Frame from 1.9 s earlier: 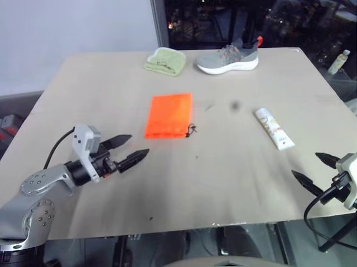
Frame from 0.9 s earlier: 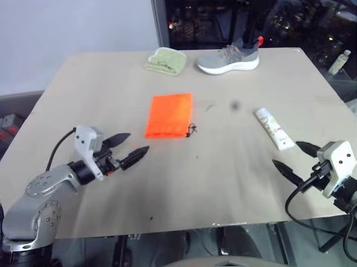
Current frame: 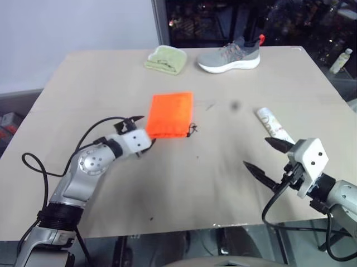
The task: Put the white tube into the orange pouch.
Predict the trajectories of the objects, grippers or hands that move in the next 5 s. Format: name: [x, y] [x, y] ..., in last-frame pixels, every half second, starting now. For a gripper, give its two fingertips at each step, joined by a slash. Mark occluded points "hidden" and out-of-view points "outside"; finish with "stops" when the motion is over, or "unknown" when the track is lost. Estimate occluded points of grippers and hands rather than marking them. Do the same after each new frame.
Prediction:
orange drawstring pouch: [170, 116] [170, 116] [172, 120] [175, 124] [176, 126] [175, 127] [175, 126] [174, 127] [171, 126] [169, 129] [162, 135]
white tube: [275, 129] [275, 129] [275, 129] [275, 129] [275, 129] [275, 129] [271, 126] [259, 124] [214, 140] [195, 140] [174, 139]
left gripper: [144, 116]/[156, 139] [142, 112]/[152, 135] [161, 120]/[166, 134] [179, 128]/[181, 133] [183, 131]/[182, 133] [177, 131]/[176, 132] [176, 130]/[176, 131] [177, 129]/[176, 131] [175, 129]/[174, 130] [178, 141]/[177, 142] [182, 143]/[181, 144]
right gripper: [243, 161]/[264, 138] [244, 162]/[267, 142] [250, 157]/[274, 140] [256, 151]/[281, 137] [260, 143]/[284, 133] [271, 137]/[281, 132] [274, 131]/[278, 129] [269, 131]/[272, 129] [231, 145]/[233, 143] [211, 145]/[213, 143] [189, 143]/[190, 141]

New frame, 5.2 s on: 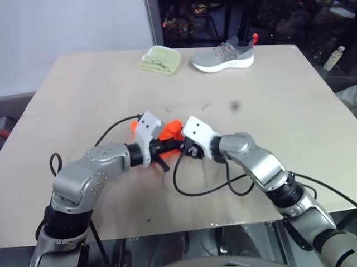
orange drawstring pouch: [158, 138] [161, 139] [160, 139] [159, 139] [158, 140] [153, 144] [153, 146] [150, 147] [188, 116] [201, 104] [207, 123]
white tube: [164, 140] [184, 150] [183, 150] [181, 150] [167, 147] [155, 146] [166, 146] [163, 147] [190, 122] hidden [203, 140]
left gripper: [184, 142]/[183, 144] [172, 147]/[171, 149] [172, 145]/[172, 146] [175, 145]/[174, 146] [176, 145]/[175, 147] [176, 144]/[176, 146] [171, 144]/[171, 145] [171, 142]/[171, 144] [177, 97]/[176, 98] [187, 92]/[186, 94] [186, 116]/[185, 117]
right gripper: [178, 143]/[180, 140] [202, 145]/[209, 122] [196, 168]/[202, 145] [189, 161]/[197, 141] [189, 147]/[190, 143] [175, 144]/[176, 140] [192, 140]/[196, 129] [173, 133]/[176, 122] [197, 97]/[201, 92] [211, 87]/[214, 84] [220, 131]/[226, 124]

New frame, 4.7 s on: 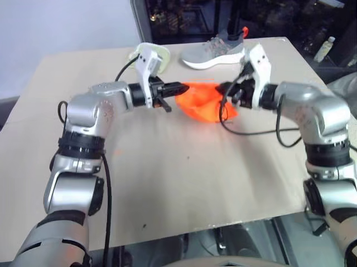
orange drawstring pouch: [204, 102] [209, 137] [210, 136] [212, 136] [214, 135] [216, 136] [217, 136] [217, 136] [219, 134] stops
left gripper: [189, 86]/[189, 88] [184, 135]/[183, 137] [184, 136]/[186, 142] [184, 137]/[188, 146] [186, 142]/[190, 154] [221, 138]/[225, 152] [239, 137]/[242, 150] [239, 140]/[240, 148] [224, 144]/[225, 149] [222, 144]/[222, 148] [199, 134]/[205, 146]
right gripper: [215, 88]/[218, 86] [224, 160]/[231, 149] [231, 156]/[236, 148] [239, 153]/[242, 148] [247, 146]/[248, 144] [246, 139]/[246, 137] [245, 137]/[245, 134] [245, 135]/[246, 133] [260, 123]/[261, 121] [290, 116]/[291, 115] [288, 148]/[303, 138]

